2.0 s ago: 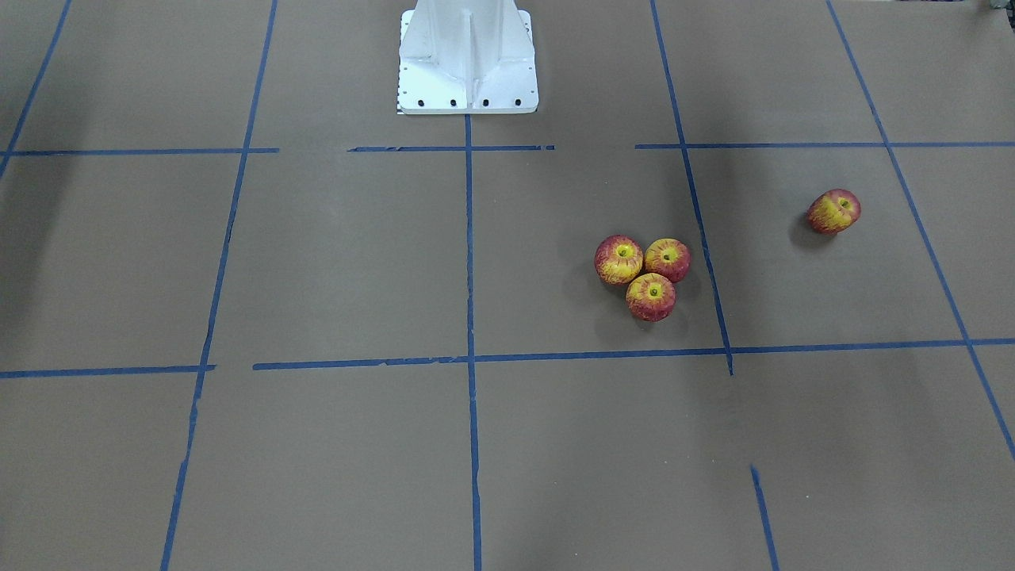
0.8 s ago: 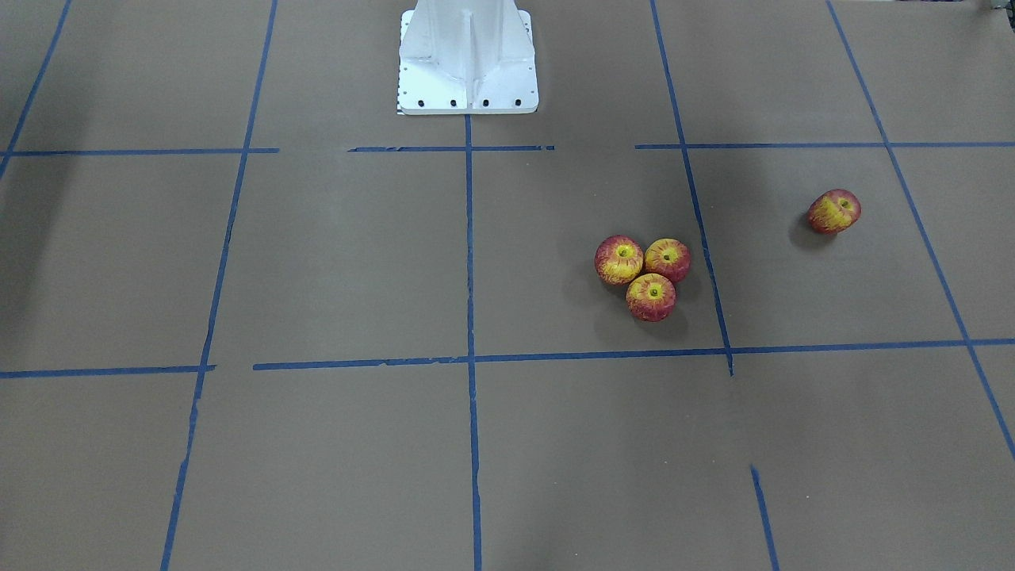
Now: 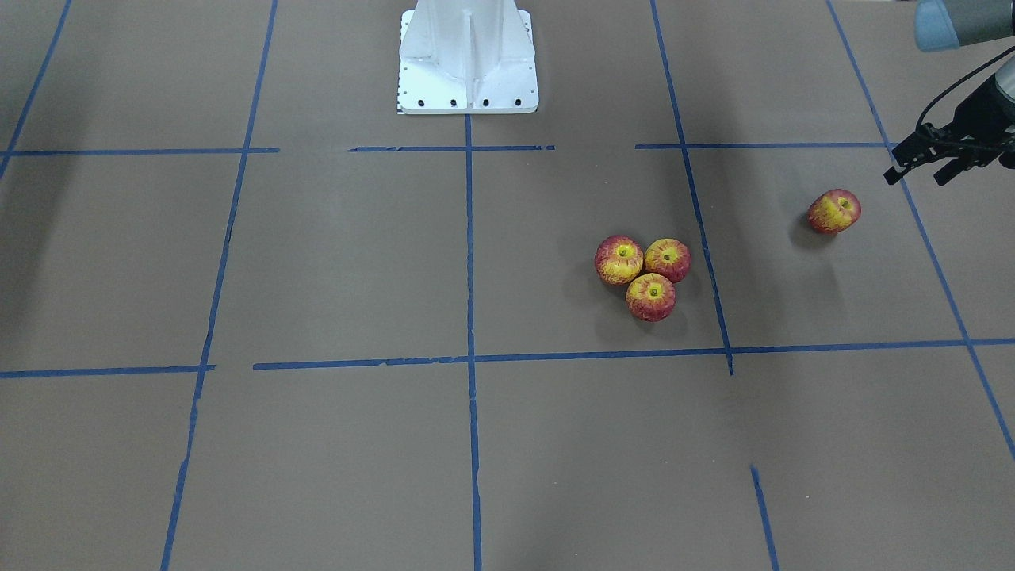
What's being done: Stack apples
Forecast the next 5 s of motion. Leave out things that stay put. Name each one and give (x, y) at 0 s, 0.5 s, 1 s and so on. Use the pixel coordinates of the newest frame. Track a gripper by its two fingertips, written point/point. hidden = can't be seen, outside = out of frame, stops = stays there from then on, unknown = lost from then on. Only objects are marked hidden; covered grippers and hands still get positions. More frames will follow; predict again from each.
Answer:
red-yellow apple: (834, 211) (834, 211) (834, 211) (834, 211) (834, 211) (833, 211) (829, 211) (803, 211) (764, 221) (724, 233) (697, 241)
robot's left gripper: (931, 182)/(885, 181) (882, 186)/(838, 190) (876, 207)/(830, 213) (871, 214)/(825, 220) (865, 213)/(819, 219) (850, 208)/(806, 213) (838, 208)/(801, 211) (809, 203)/(777, 207) (754, 221)/(721, 235) (720, 221)/(688, 241) (688, 232)/(657, 254)

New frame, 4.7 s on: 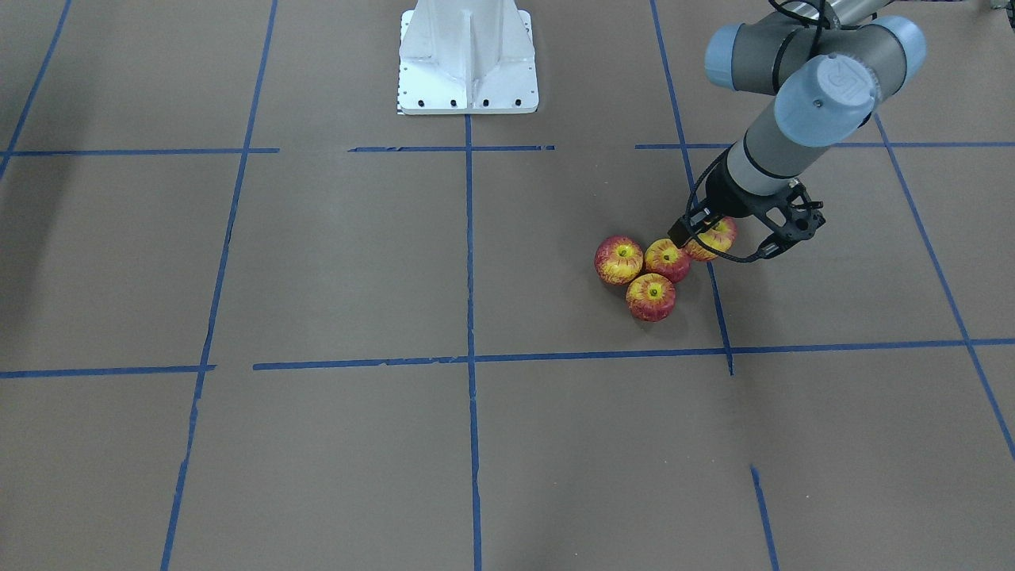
red-yellow apple: (710, 236) (690, 243) (669, 249) (663, 248) stops
robot's left gripper: (711, 222)/(679, 242) (680, 234)/(649, 255) (667, 239)/(636, 261) (661, 240)/(630, 262) (654, 236)/(623, 257) (658, 236)/(627, 257) (660, 237)/(627, 258) (668, 231)/(626, 259) (712, 207)/(668, 234) (795, 196)/(747, 219) (920, 180)/(863, 191)

